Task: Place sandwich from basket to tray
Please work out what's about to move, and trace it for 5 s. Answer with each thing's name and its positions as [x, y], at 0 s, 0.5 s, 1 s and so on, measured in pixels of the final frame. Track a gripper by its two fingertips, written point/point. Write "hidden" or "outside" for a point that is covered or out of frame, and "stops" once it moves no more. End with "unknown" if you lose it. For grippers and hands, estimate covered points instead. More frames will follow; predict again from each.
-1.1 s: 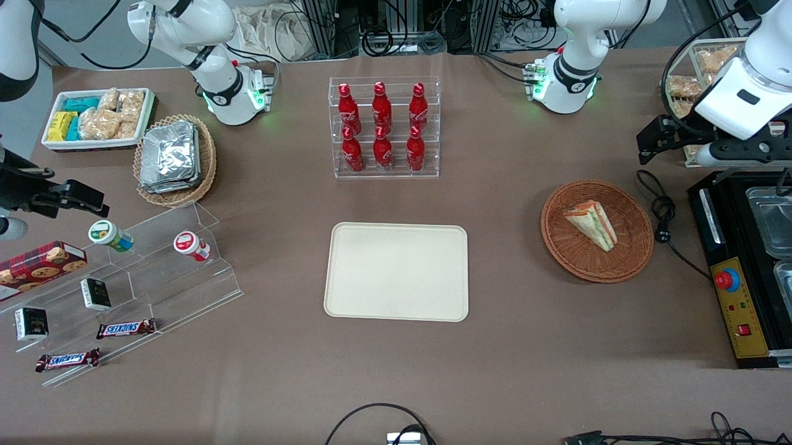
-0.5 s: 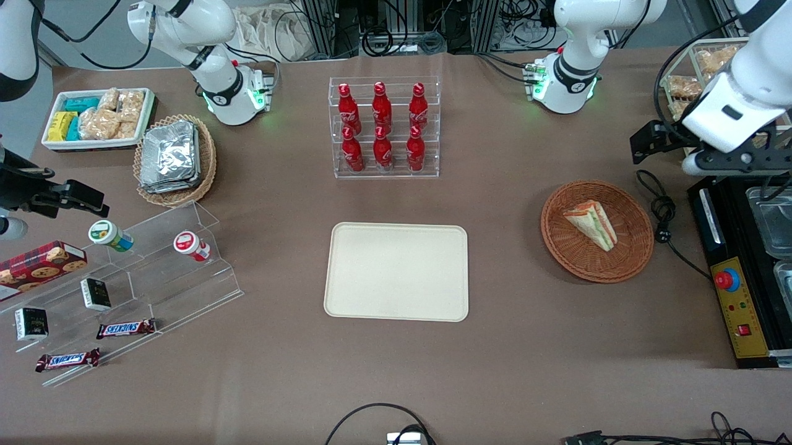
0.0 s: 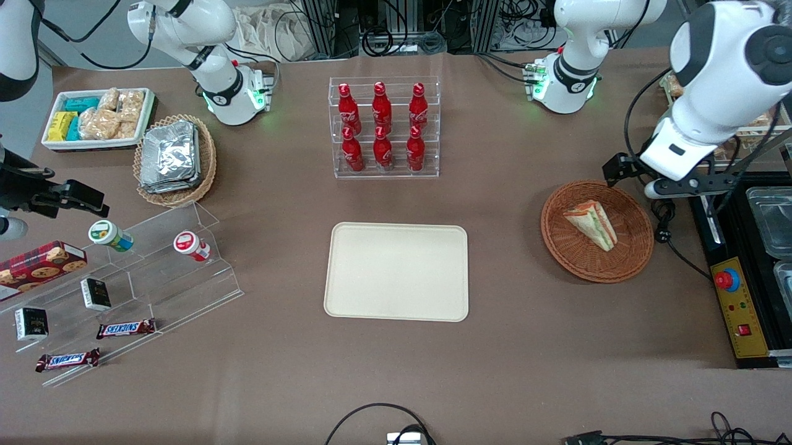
triangular sandwich: [592, 224] [592, 224] [592, 224] [592, 224] [591, 224] [591, 224] [589, 225] [570, 228] [540, 232] [488, 237] [457, 250]
gripper: [611, 183]/[655, 179] [599, 195]/[637, 188] [595, 210]/[625, 196] [589, 225]/[613, 208] [583, 230]/[605, 213] [584, 228]/[595, 220] [586, 223]/[595, 217] [575, 221]/[585, 218] [526, 219]/[538, 218] [474, 223]/[485, 223] [449, 237]/[460, 238]

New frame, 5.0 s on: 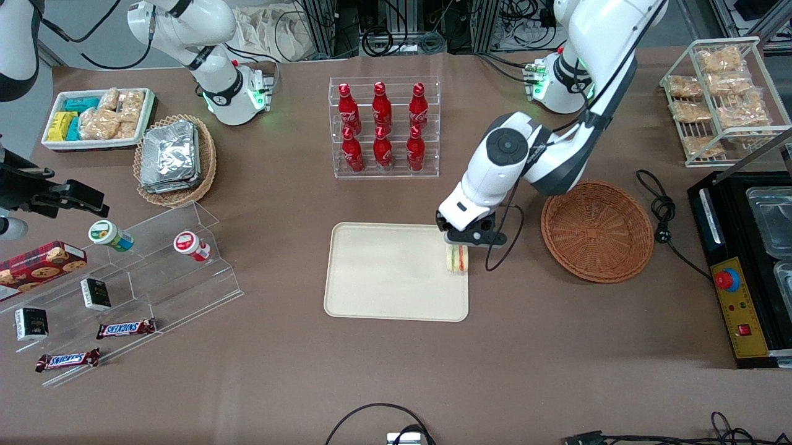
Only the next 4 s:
triangular sandwich: [457, 250] [449, 258] [443, 264] stops
gripper: [449, 237]/[460, 238] [438, 250]/[447, 251] [437, 258]/[447, 259] [433, 259]/[448, 261] [425, 266]/[457, 265] [439, 278]/[475, 271] [492, 294]/[531, 280] [547, 285]/[589, 270] [609, 247]/[657, 239]

